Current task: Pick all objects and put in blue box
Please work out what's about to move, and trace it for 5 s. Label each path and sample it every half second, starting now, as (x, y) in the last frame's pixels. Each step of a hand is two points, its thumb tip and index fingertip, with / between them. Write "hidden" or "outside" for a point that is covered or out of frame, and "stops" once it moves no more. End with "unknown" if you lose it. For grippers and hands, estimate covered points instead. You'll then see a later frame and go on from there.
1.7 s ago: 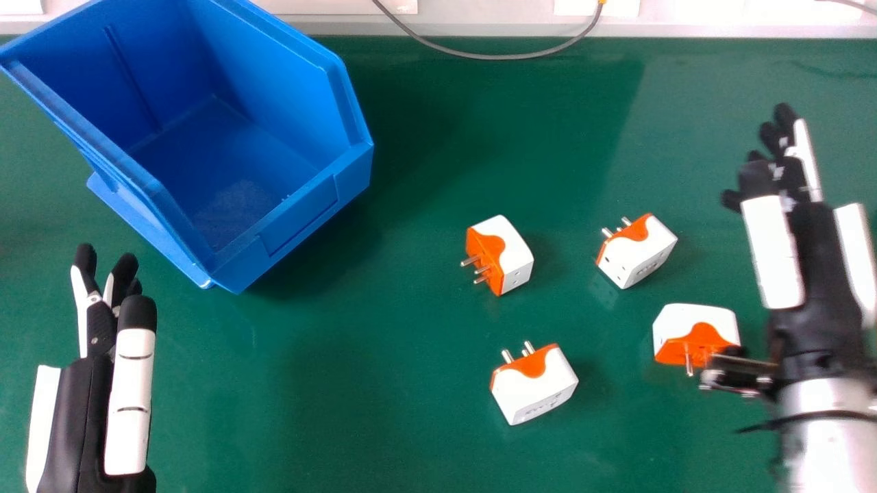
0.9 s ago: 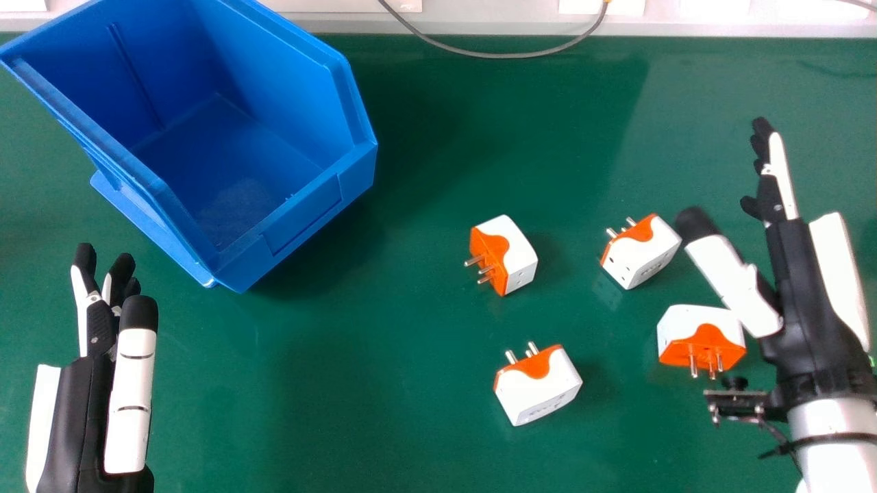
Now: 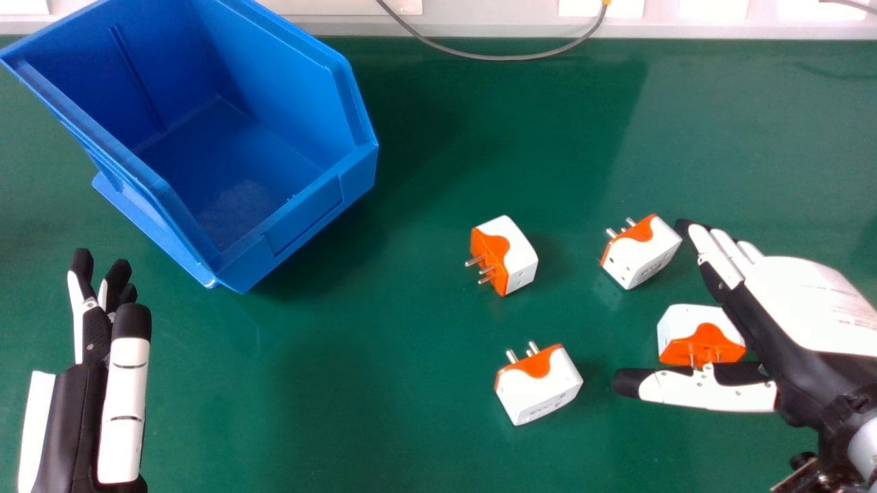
left robot hand: (133, 310)/(121, 264) (126, 306)/(118, 261) (122, 303)/(116, 258) (120, 305)/(113, 259) (117, 307)/(110, 261) (110, 309)/(101, 262) (106, 311)/(97, 264) (104, 314)/(95, 265) stops
right robot hand: (619, 382)/(680, 226) (641, 403)/(681, 239) (669, 412)/(692, 260) (682, 409)/(695, 259) (682, 414)/(686, 270) (690, 420)/(686, 281) (698, 421)/(688, 286) (703, 421)/(689, 290) (706, 420)/(688, 292) (701, 406)/(682, 287) (706, 384)/(680, 285)

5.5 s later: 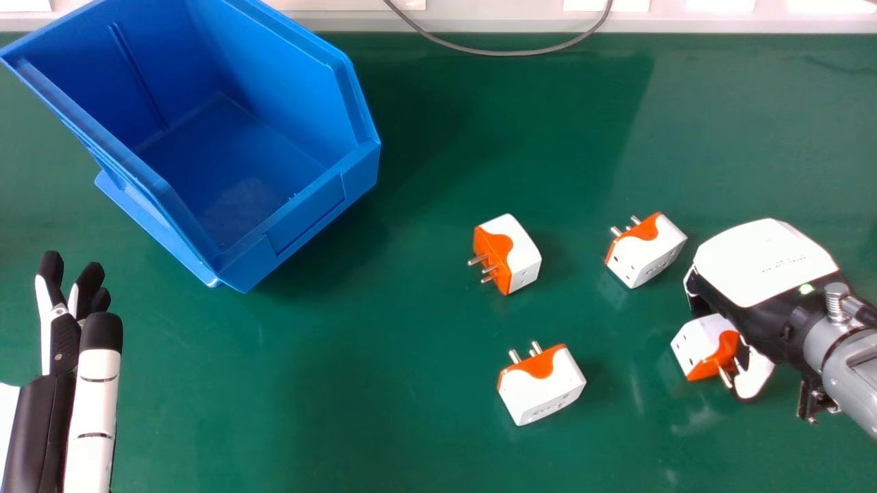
white and orange plug adapter: (714, 345) (703, 327) (647, 295) (508, 239) (352, 169) (277, 130) (260, 119) (242, 107) (230, 104) (243, 131) (256, 133)
left robot hand: (103, 318)/(93, 267) (102, 319)/(93, 267) (106, 314)/(99, 263) (123, 301)/(116, 253) (133, 292)/(126, 247) (142, 290)/(132, 246) (155, 292)/(138, 246) (165, 294)/(148, 248) (174, 296)/(155, 249) stops
right robot hand: (737, 390)/(695, 304) (723, 378)/(687, 283) (663, 352)/(632, 250) (532, 293)/(492, 196) (380, 220)/(337, 122) (307, 179)/(260, 83) (296, 163)/(238, 74) (277, 152)/(221, 62) (251, 146)/(200, 42) (196, 164)/(162, 0) (200, 211)/(178, 11)

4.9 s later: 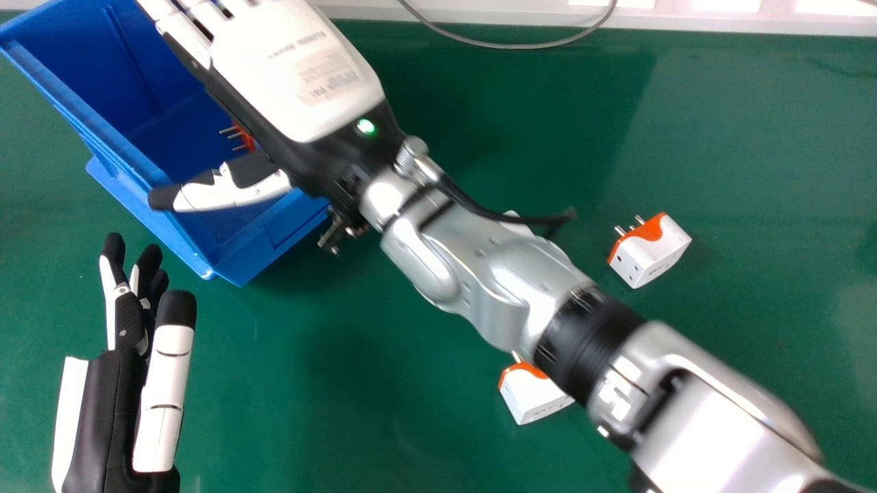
right robot hand: (153, 200)/(126, 0) (384, 255)/(388, 55) (549, 379)/(530, 205) (569, 442)/(521, 281) (554, 446)/(505, 304) (551, 452)/(506, 321) (548, 455)/(500, 328) (548, 456)/(496, 334) (550, 454)/(500, 342) (549, 427)/(502, 338) (553, 419)/(501, 348)

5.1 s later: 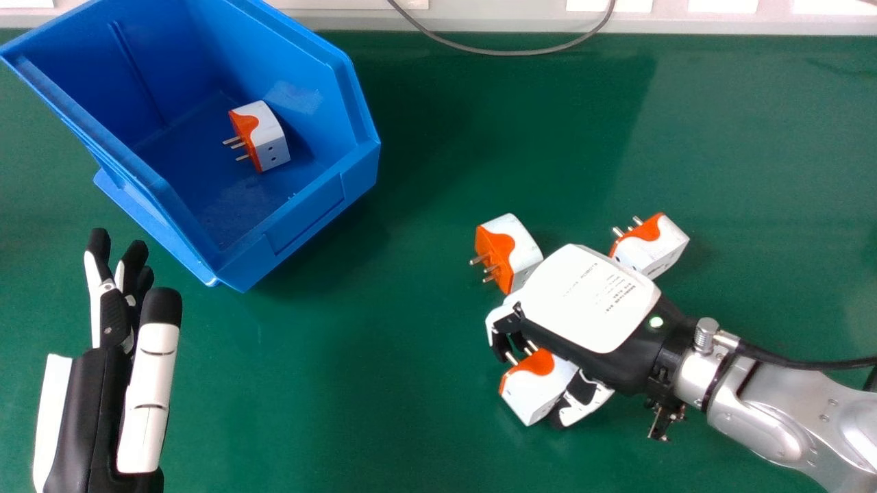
white and orange plug adapter: (255, 138) (255, 138) hidden (252, 133) (252, 133) (252, 133) (252, 133) (245, 127) (210, 96) stops
white and orange plug adapter: (539, 382) (433, 316) (279, 172) (220, 107) (213, 96) (230, 95) (247, 108) (236, 132) (201, 148) stops
left robot hand: (163, 293)/(138, 245) (163, 287)/(138, 240) (159, 280)/(133, 233) (162, 284)/(131, 238) (171, 287)/(136, 240) (177, 285)/(143, 238) (178, 281)/(144, 235) (195, 281)/(150, 235) (196, 282)/(153, 238) (167, 302)/(132, 253) (157, 323)/(120, 264)
right robot hand: (554, 418)/(500, 351) (444, 363)/(384, 279) (295, 221)/(224, 129) (250, 153)/(182, 58) (247, 139)/(180, 49) (266, 136)/(201, 51) (283, 143)/(215, 52) (249, 165)/(194, 25) (193, 174)/(162, 0) (229, 193)/(188, 0) (381, 235)/(352, 10)

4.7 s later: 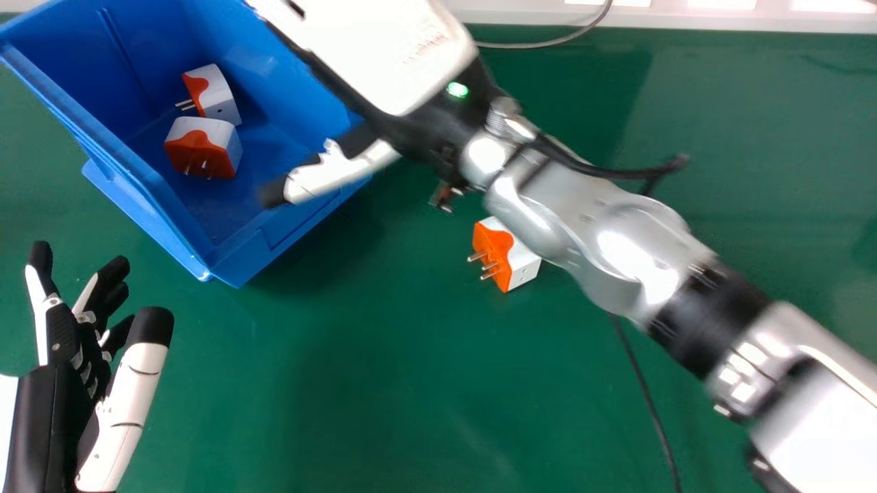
left robot hand: (155, 314)/(122, 262) (159, 329)/(119, 266) (170, 327)/(127, 261) (168, 330)/(127, 263) (160, 333)/(119, 266) (155, 333)/(114, 266) (144, 336)/(103, 267) (136, 340)/(94, 273) (129, 344)/(85, 278) (122, 353)/(75, 286) (112, 357)/(64, 290)
right robot hand: (263, 196)/(219, 0) (460, 262)/(440, 16) (478, 293)/(491, 103) (538, 310)/(558, 151) (612, 336)/(606, 189) (615, 330)/(606, 194) (626, 315)/(596, 186) (632, 314)/(591, 195) (639, 314)/(585, 204) (644, 303)/(581, 205) (653, 299)/(588, 209)

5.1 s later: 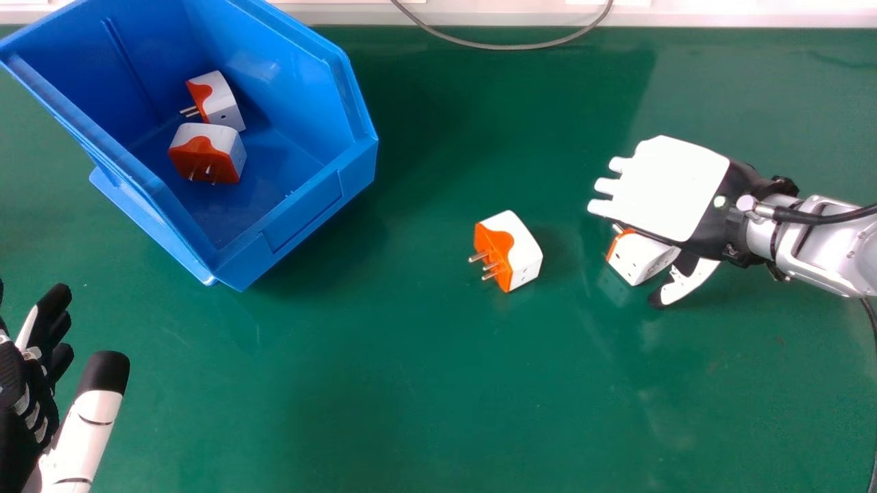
white and orange plug adapter: (644, 251) (650, 254) (657, 257) (656, 253) (636, 235) (619, 220) (619, 215) (567, 171) (458, 153) (333, 126) (237, 112)
left robot hand: (110, 357)/(62, 290) (105, 361)/(59, 292) (100, 364)/(56, 293) (97, 366)/(55, 294) (97, 365)/(55, 292) (94, 362)/(52, 288) (93, 362)/(51, 288) (93, 353)/(49, 282) (104, 345)/(58, 274) (115, 348)/(71, 278) (129, 351)/(86, 285)
right robot hand: (655, 299)/(589, 210) (674, 288)/(602, 212) (693, 277)/(616, 215) (699, 268)/(620, 210) (676, 257)/(611, 193) (652, 254)/(604, 183) (647, 252)/(610, 178) (591, 216)/(559, 133) (486, 200)/(445, 112) (360, 173)/(319, 79) (265, 155)/(223, 66)

